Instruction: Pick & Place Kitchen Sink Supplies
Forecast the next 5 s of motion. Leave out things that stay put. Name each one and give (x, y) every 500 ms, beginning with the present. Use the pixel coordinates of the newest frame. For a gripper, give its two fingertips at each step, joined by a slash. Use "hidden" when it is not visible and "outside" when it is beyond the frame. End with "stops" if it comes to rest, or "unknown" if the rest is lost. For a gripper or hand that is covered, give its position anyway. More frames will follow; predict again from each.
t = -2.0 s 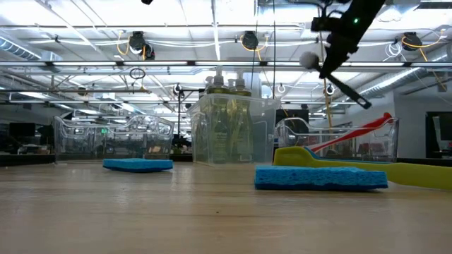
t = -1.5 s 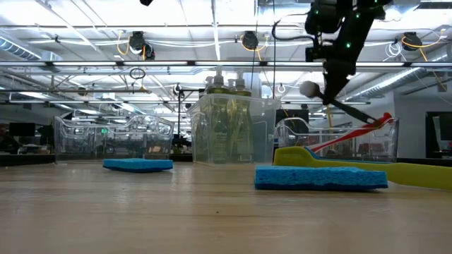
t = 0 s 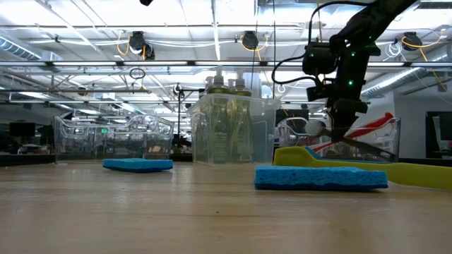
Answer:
black dish brush with white bristles: (348, 140) (347, 150) stops
robot's right gripper: (334, 142)/(333, 142) (334, 139)/(333, 138) (317, 59)/(316, 66) outside outside outside outside (410, 26)/(402, 43) (403, 105)/(397, 112) (392, 134)/(386, 139) (394, 178)/(393, 180)

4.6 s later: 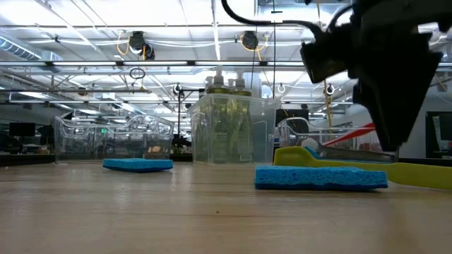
yellow-green dish brush: (374, 169) (375, 169) hidden hidden hidden hidden hidden hidden (336, 89) (338, 113) (343, 127)
robot's right gripper: (396, 143)/(391, 148) (399, 184)/(398, 185) (399, 181)/(399, 181) (323, 21)/(323, 23) outside outside outside (339, 63)/(340, 63) (341, 97)/(341, 97) (346, 121)/(345, 120) (353, 132)/(353, 131)

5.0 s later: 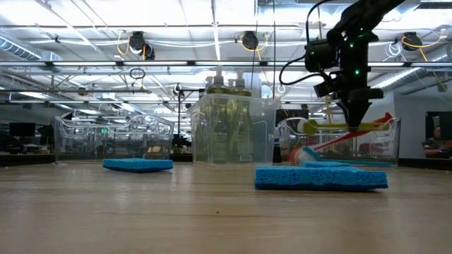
yellow-green dish brush: (343, 127) (348, 152) stops
blue sponge: (326, 166) (326, 166) (326, 166) (326, 166) (326, 166) (326, 166) (326, 166) (326, 166) (321, 165) (312, 153) (284, 93)
robot's right gripper: (353, 132)/(353, 131) (354, 132)/(351, 131) (330, 80)/(330, 83) (338, 49)/(346, 63) (329, 100)/(344, 114) (335, 132)/(354, 146) (333, 138)/(353, 152) (328, 169)/(350, 181) (332, 174)/(341, 178) (323, 168)/(323, 168) (269, 91)/(269, 91)

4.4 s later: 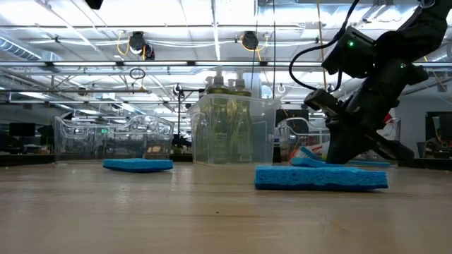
blue sponge: (317, 164) (289, 105) (262, 46) (241, 12) (232, 17) (232, 17) (233, 19) (231, 20) (229, 19) (220, 16) (194, 19)
robot's left gripper: outside outside outside outside outside (201, 11)/outside (216, 29)/(227, 8) (219, 36)/(229, 19) (227, 32)/(230, 26) (229, 29)/(229, 28) (191, 22)/(191, 21)
robot's right gripper: (330, 173)/(331, 173) (277, 111)/(277, 111) (261, 40)/(261, 40) (246, 31)/(246, 31) (241, 23)/(241, 23) (243, 22)/(243, 22) (242, 25)/(242, 25) (242, 25)/(242, 25) (241, 22)/(241, 22) (242, 25)/(242, 26) (261, 28)/(264, 34)

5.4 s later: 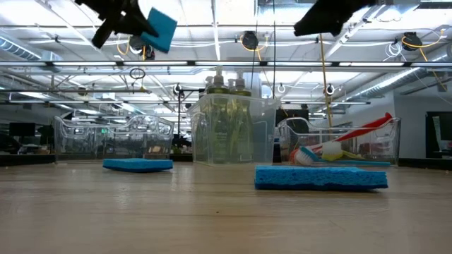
blue sponge: (159, 30) (146, 58) (126, 84) (110, 112) (102, 132) (101, 138) (100, 145) (98, 153) (97, 157) stops
robot's left gripper: (158, 37)/(158, 37) (144, 64)/(144, 63) (123, 87)/(124, 87) (104, 111)/(105, 111) (96, 136)/(97, 136) (96, 137)/(96, 137) (91, 137)/(100, 137) (89, 132)/(100, 131) (109, 95)/(118, 89) (126, 66)/(134, 58) (108, 95)/(120, 89)
robot's right gripper: (295, 29)/(295, 33) (324, 48)/(325, 54) (335, 56)/(336, 62) stops

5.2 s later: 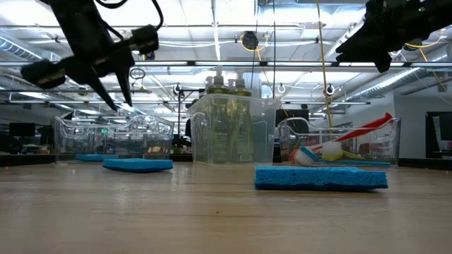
blue sponge: (138, 165) (138, 165) (140, 165) (144, 164) (139, 164) (170, 106) hidden hidden (193, 51) (148, 67) (137, 81)
robot's left gripper: (116, 111)/(128, 106) (113, 134)/(137, 125) (115, 170)/(148, 158) (116, 185)/(129, 181) (109, 186)/(110, 186) (140, 131)/(140, 130) outside outside (180, 61)/(180, 61) (140, 72)/(140, 72) (129, 83)/(129, 83)
robot's right gripper: (337, 53)/(337, 60) (337, 53)/(337, 60) (337, 53)/(337, 59) (337, 53)/(337, 59) (334, 47)/(335, 53) (331, 33)/(331, 41) stops

